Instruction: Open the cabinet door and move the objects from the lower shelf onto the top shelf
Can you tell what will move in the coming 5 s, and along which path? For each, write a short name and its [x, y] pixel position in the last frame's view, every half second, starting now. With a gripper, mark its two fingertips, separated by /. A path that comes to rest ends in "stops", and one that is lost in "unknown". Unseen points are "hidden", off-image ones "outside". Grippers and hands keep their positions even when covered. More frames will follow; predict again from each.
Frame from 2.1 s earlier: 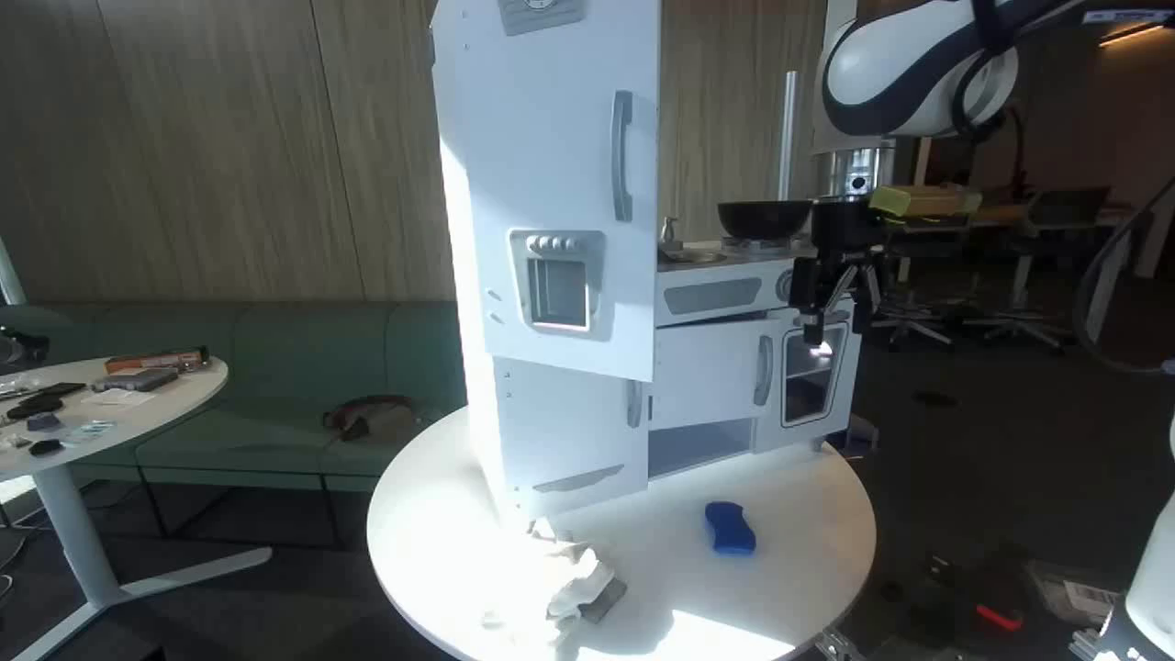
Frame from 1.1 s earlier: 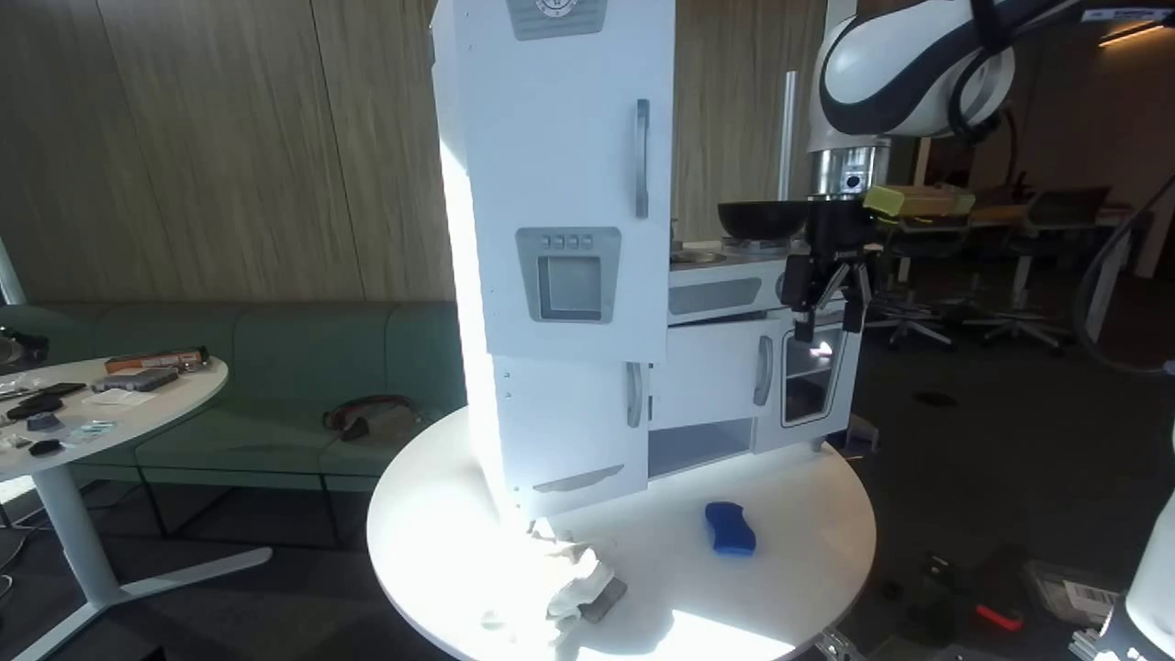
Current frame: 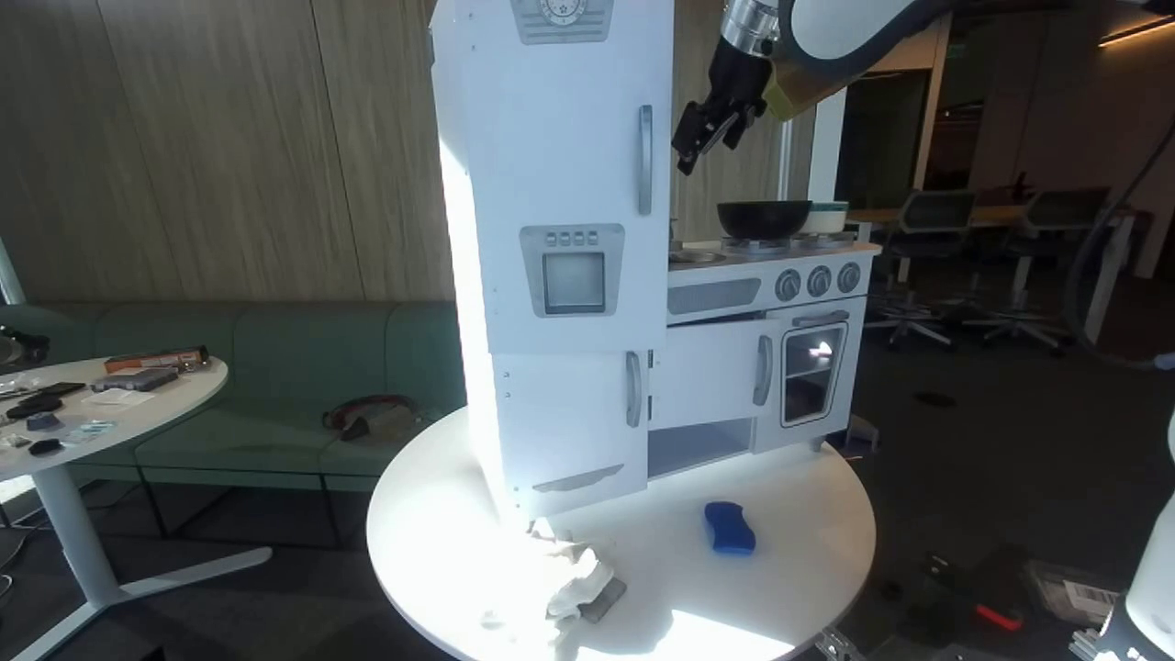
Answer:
white cabinet door with dispenser: [571, 174] [566, 172] [568, 176] [563, 181] [552, 187] [532, 192] [499, 198] [464, 203] [437, 204] [390, 199] [373, 197]
gripper: [727, 146]/[686, 171] [712, 134]/[669, 153] [710, 148]/[672, 158] [726, 163]/[695, 171] [740, 143]/[714, 153] [642, 166]/[616, 188] [571, 179]/[543, 202] [534, 211]/[505, 235] [493, 231]/[460, 255] [516, 230]/[486, 255] [625, 221]/[589, 240]

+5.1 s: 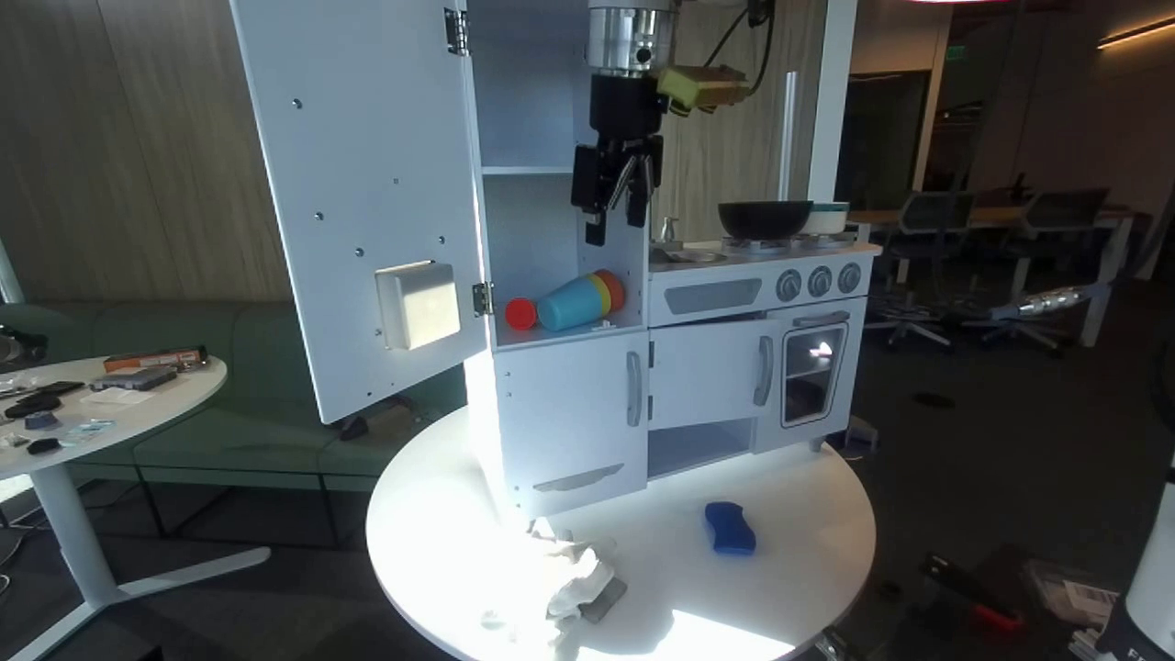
gripper: [635, 225]/[598, 243] [648, 234]/[610, 252] [613, 349]/[558, 372] [605, 351]/[545, 368] [593, 334]/[530, 337] [586, 333]/[525, 322] [589, 343]/[528, 330] [621, 355]/[561, 343] [614, 355]/[553, 342] [614, 355]/[553, 342] [613, 318]/[549, 300]

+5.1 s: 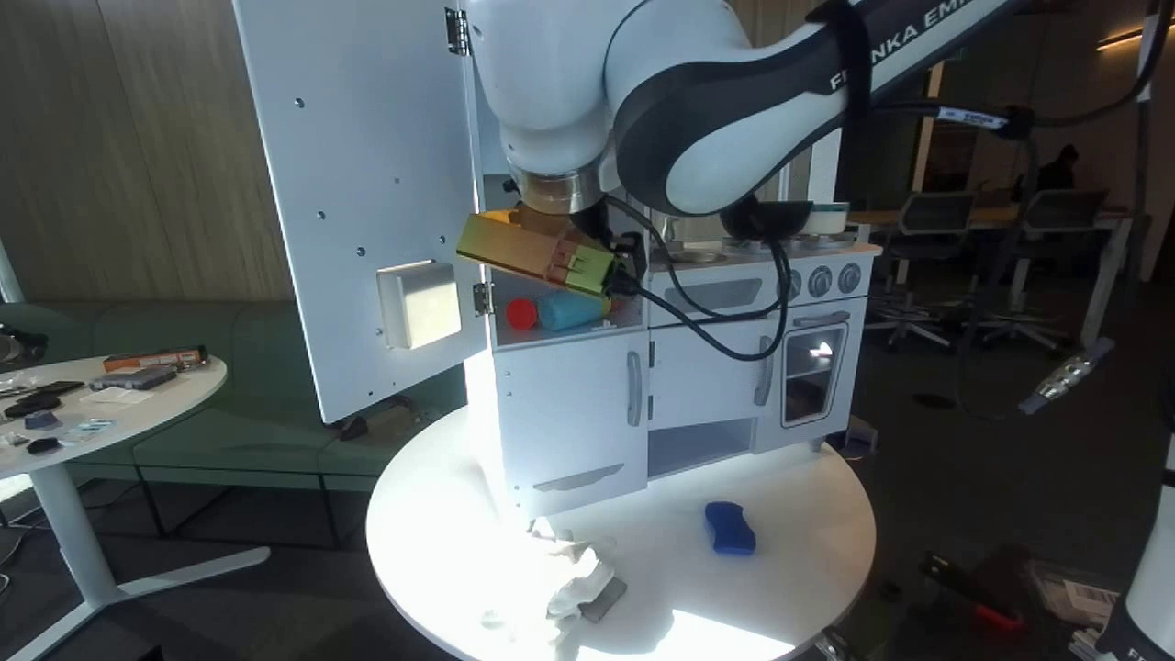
stack of colorful cups: [582, 301] [582, 301] [582, 301] [582, 301] [582, 301] [581, 300] [578, 297] [575, 294] [578, 277] [584, 257] hidden
gripper: [615, 290]/[550, 270] [590, 266]/[533, 244] [594, 280]/[545, 256] [596, 295]/[550, 271] [592, 307]/[549, 284] [591, 313]/[557, 295] [591, 313]/[556, 295] [591, 305]/[549, 286] [605, 294]/[552, 279] [619, 228]/[554, 213] [601, 132]/[534, 116]

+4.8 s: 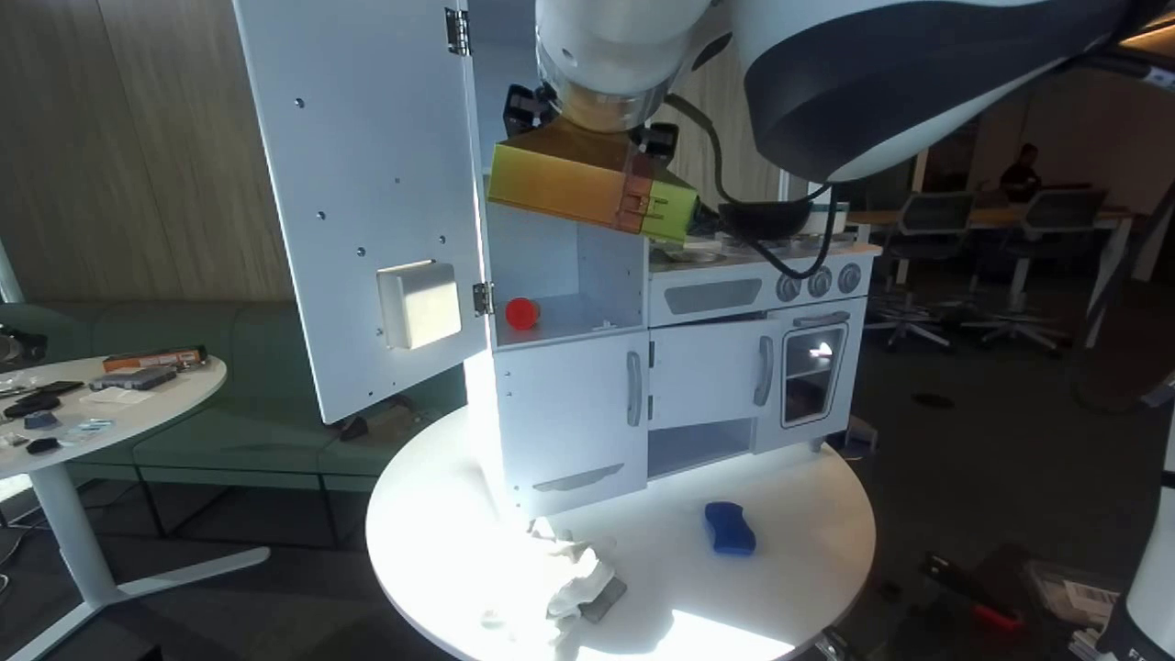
gripper: [612, 173]/[545, 157] [581, 58]/[513, 42] [569, 91]/[511, 83] [568, 97]/[514, 90] [580, 114]/[529, 111] [588, 119]/[539, 120] [593, 121]/[545, 123] [596, 117]/[536, 119] [585, 107]/[520, 107] [612, 112]/[536, 113] [609, 161]/[527, 157]

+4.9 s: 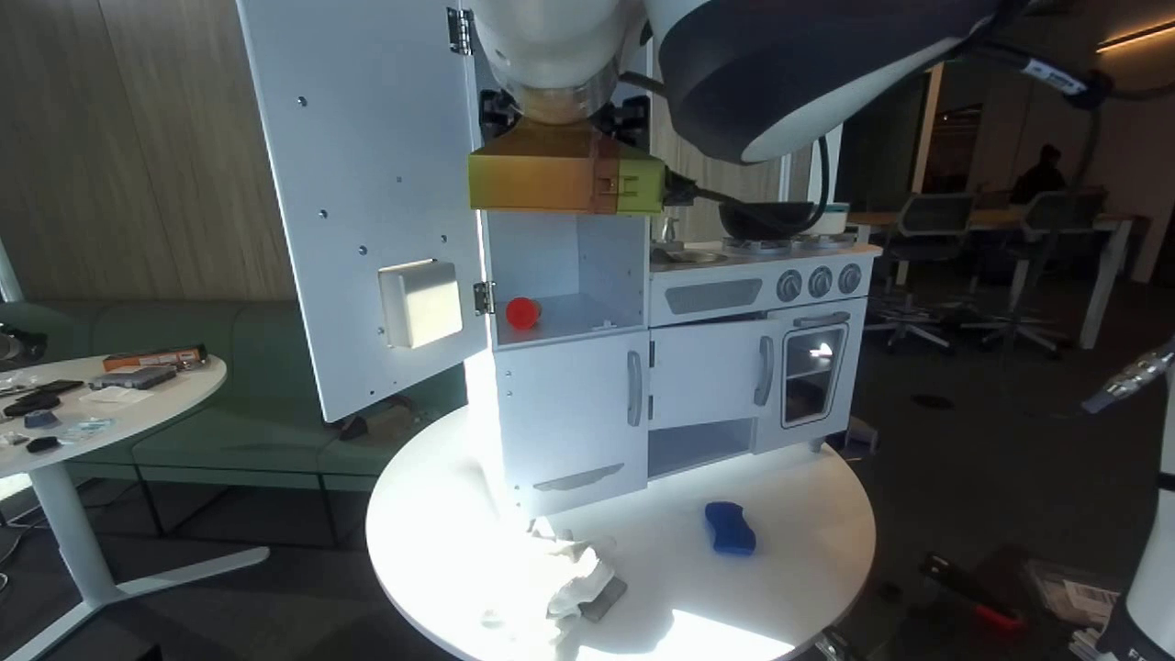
gripper: [609, 155]/[527, 152] [646, 207]/[570, 211] [646, 247]/[573, 251] [617, 281]/[548, 282] [595, 293]/[532, 295] [579, 282]/[521, 284] [575, 290]/[520, 291] [564, 299]/[510, 298] [559, 307]/[507, 304] [554, 309]/[512, 305] [547, 308]/[523, 305]

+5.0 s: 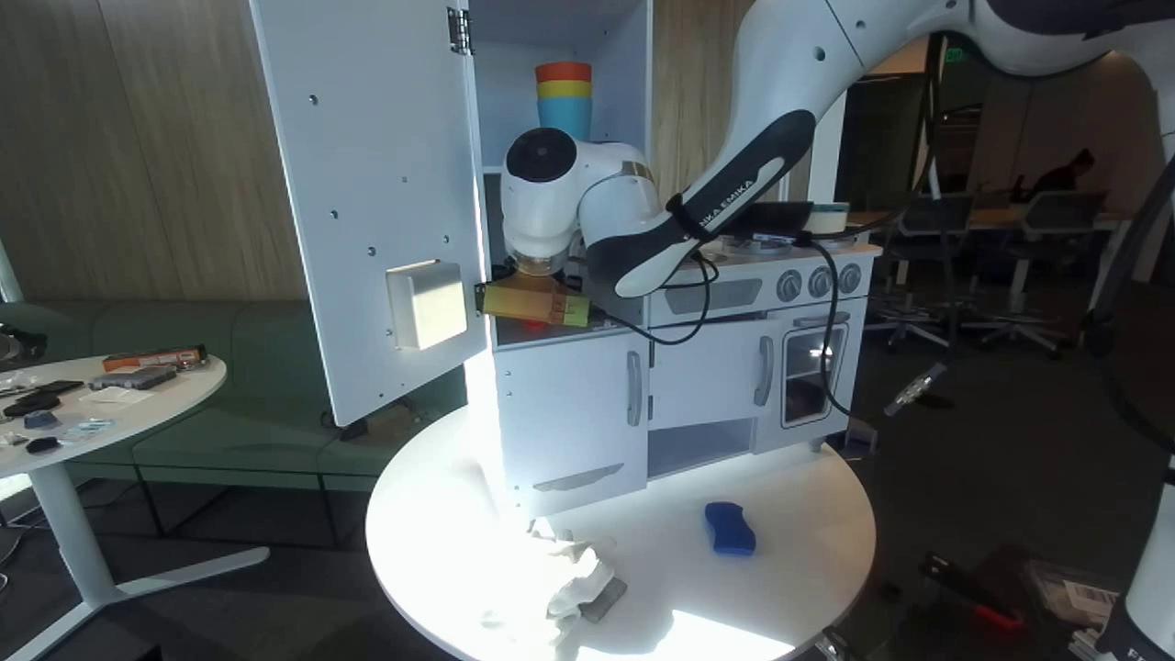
yellow tub with red lid: [534, 314] [547, 308] [563, 296] [570, 266] [554, 228] [531, 188] [521, 151] [532, 151] [547, 134] stops
gripper: [547, 308]/[523, 305] [561, 299]/[536, 297] [582, 297]/[555, 295] [589, 265]/[556, 259] [576, 243]/[542, 232] [550, 206]/[523, 188] [536, 166]/[518, 145] [548, 170]/[539, 150] [559, 153]/[555, 134] [568, 163]/[566, 145] [566, 154]/[565, 136]

